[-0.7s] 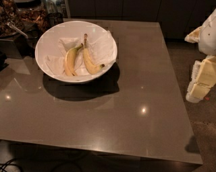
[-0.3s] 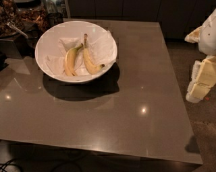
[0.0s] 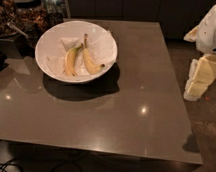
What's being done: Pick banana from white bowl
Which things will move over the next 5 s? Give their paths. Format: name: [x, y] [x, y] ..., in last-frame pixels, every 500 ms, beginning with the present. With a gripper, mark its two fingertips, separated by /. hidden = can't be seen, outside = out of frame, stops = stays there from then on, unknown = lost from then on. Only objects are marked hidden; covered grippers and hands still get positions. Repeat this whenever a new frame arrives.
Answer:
robot gripper with cream fingers: [190, 98]/[185, 38] [178, 92]/[171, 32] [166, 89]/[161, 30] [153, 87]/[153, 29] [140, 84]/[142, 28] [128, 79]/[131, 25] [115, 74]/[119, 21] [106, 66]/[113, 18] [97, 59]/[107, 16] [91, 60]/[106, 23] [86, 62]/[106, 32]

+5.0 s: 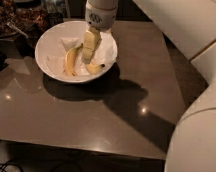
yellow banana with brown stem: [89, 60] [89, 60] [89, 60] [89, 60] [89, 60] [89, 60] [90, 60] [90, 60] [88, 60] [92, 59] [95, 58]
robot gripper with cream fingers: [86, 62]/[106, 32] [85, 65]/[104, 39] [84, 67]/[101, 46] [83, 69]/[99, 52] [84, 71]/[98, 57] [84, 72]/[96, 61] [86, 71]/[95, 64] [88, 69]/[95, 64] [89, 69]/[96, 63] [94, 68]/[100, 61] [99, 67]/[104, 60]

